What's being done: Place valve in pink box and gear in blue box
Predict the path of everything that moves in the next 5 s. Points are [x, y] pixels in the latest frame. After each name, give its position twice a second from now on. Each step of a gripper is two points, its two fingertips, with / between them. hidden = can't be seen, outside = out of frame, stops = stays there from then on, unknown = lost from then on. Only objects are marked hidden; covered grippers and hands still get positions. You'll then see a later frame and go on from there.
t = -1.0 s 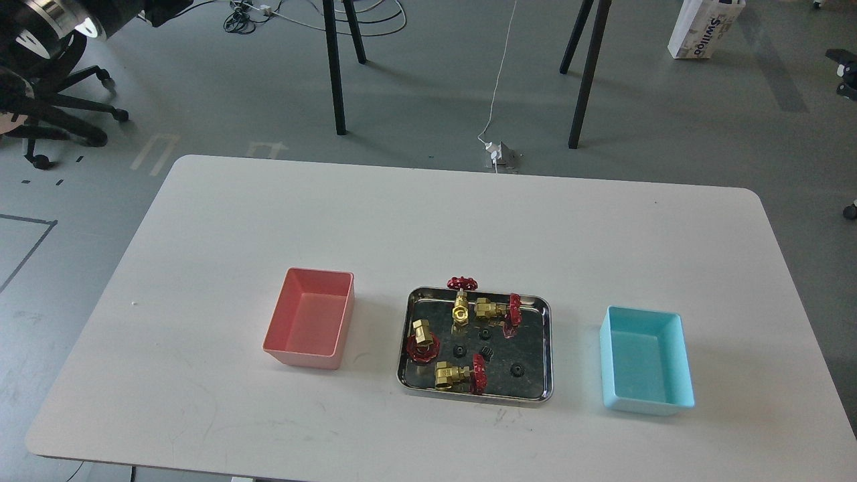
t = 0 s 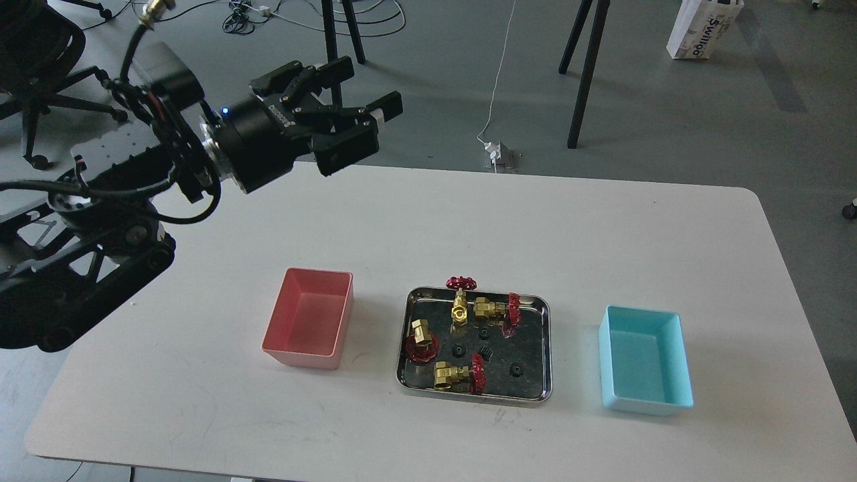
brass valve with red handwheel: [423, 341] [423, 341] [423, 341] [423, 341] [427, 343] [428, 343] [428, 343] [429, 343] [430, 344] [368, 288] [317, 267]
robot's left gripper: [394, 112]/[349, 80] [458, 295]/[425, 249] [461, 347]/[428, 308] [448, 341]/[428, 318] [448, 316]/[443, 310] [422, 298]/[385, 264] [448, 347]/[413, 312] [456, 346]/[430, 321] [443, 338]/[437, 332] [413, 265]/[408, 261] [323, 248]/[317, 244]

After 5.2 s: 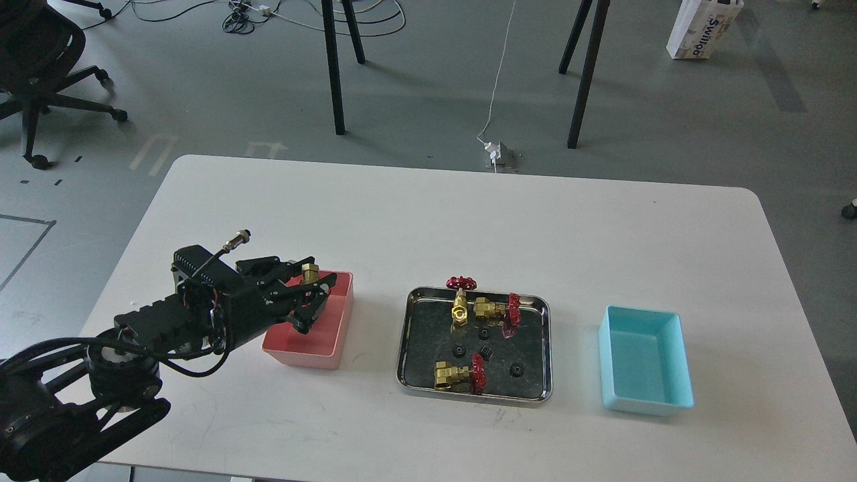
brass valve with red handwheel: [309, 287] [320, 315] [324, 335] stops
robot's left gripper: [321, 277]/[314, 272] [337, 293]/[294, 270] [249, 31]/[219, 65] outside outside outside outside outside outside outside outside
robot's right gripper: outside outside outside/[656, 36] [524, 297]/[566, 266] [494, 371]/[524, 333] [486, 390]/[511, 354] [493, 387]/[517, 353] [499, 380]/[516, 356] [509, 367]/[513, 363] [529, 302]/[533, 299] [629, 337]/[641, 331]

